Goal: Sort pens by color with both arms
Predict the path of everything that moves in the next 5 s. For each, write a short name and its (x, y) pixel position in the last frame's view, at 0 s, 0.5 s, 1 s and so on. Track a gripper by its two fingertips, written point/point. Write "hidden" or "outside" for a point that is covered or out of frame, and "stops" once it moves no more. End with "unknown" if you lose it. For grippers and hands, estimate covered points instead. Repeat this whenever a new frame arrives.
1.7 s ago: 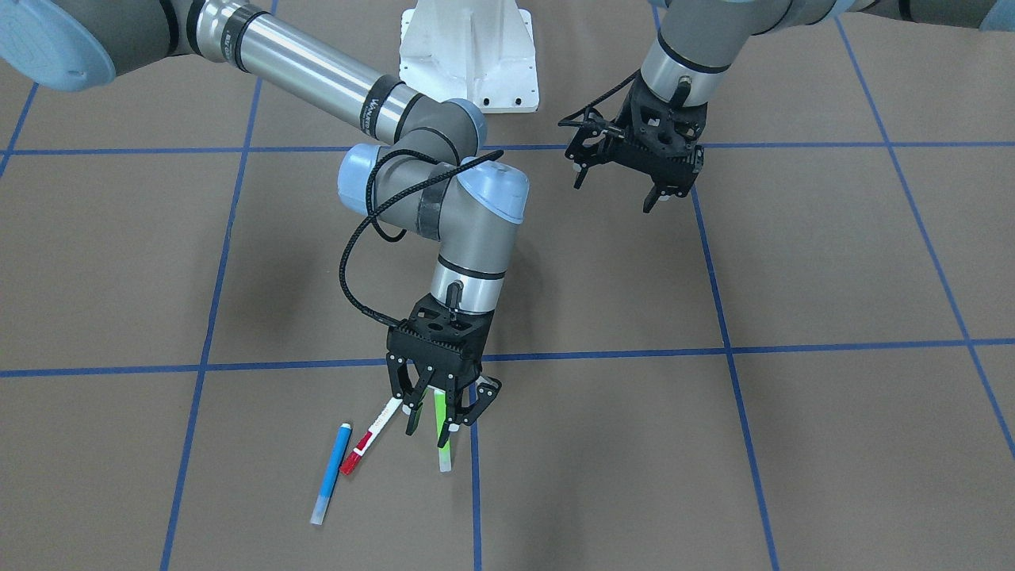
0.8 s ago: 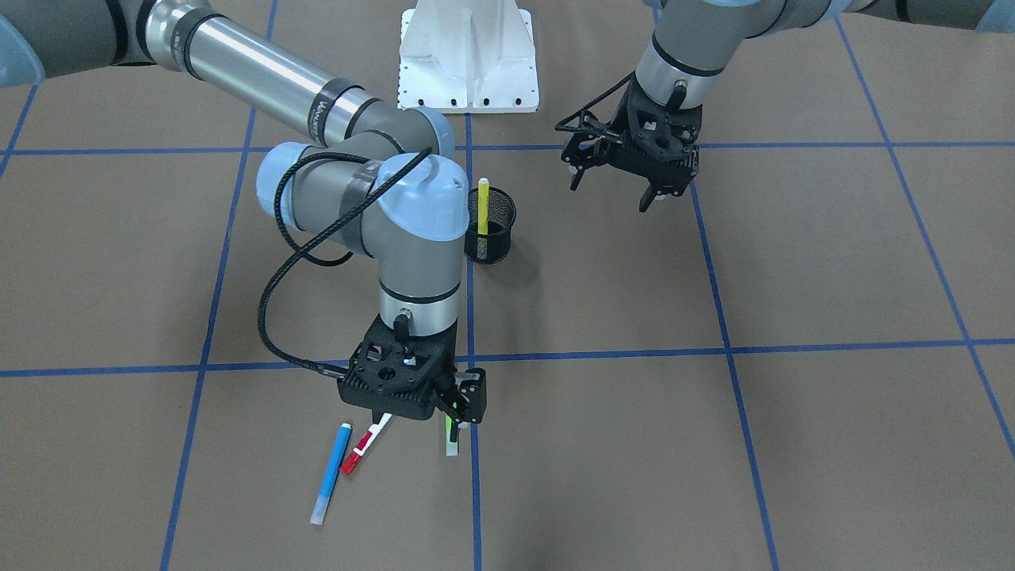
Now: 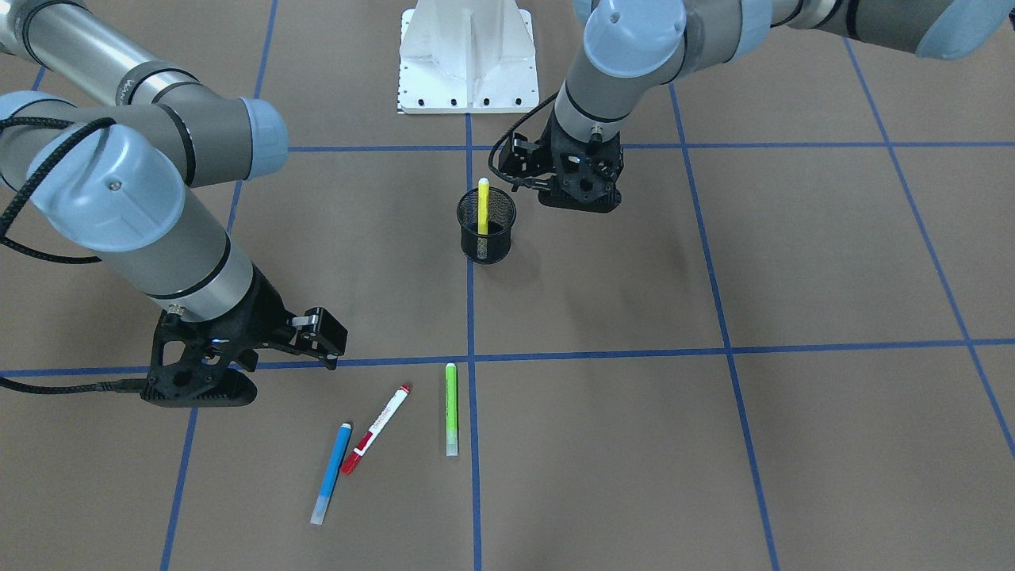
yellow pen: (482, 219) (482, 219) (482, 219) (483, 219) (484, 218) (483, 217) (482, 215) (481, 213) (487, 238) (495, 271) (503, 305)
robot's left gripper: (577, 194)/(517, 186) (527, 193)/(474, 188) (508, 192)/(478, 190) (503, 188)/(477, 187) (493, 183)/(473, 182) (495, 183)/(475, 183) (492, 183)/(478, 183) (489, 179)/(478, 179) (495, 168)/(484, 167) (512, 168)/(500, 167) (513, 237)/(501, 236)
robot's right gripper: (334, 365)/(261, 367) (316, 350)/(243, 354) stops

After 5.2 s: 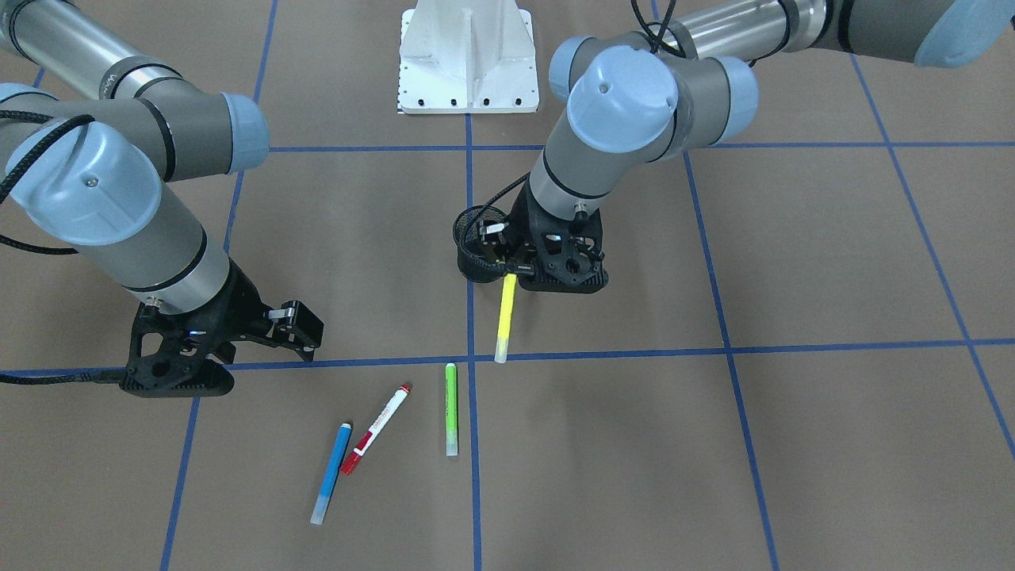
yellow pen: (506, 316) (499, 362) (492, 409) (487, 446) stops
robot's left gripper: (514, 271)/(502, 270) (500, 376)/(488, 376) (494, 406)/(482, 405) (511, 404)/(461, 402) (541, 386)/(479, 382) (695, 339)/(628, 328) (959, 328)/(881, 305) outside outside outside outside
robot's right gripper: (309, 355)/(237, 357) (308, 355)/(236, 357) (307, 356)/(236, 359) (307, 356)/(236, 360) (281, 355)/(209, 362) (138, 344)/(61, 360) outside outside outside stops

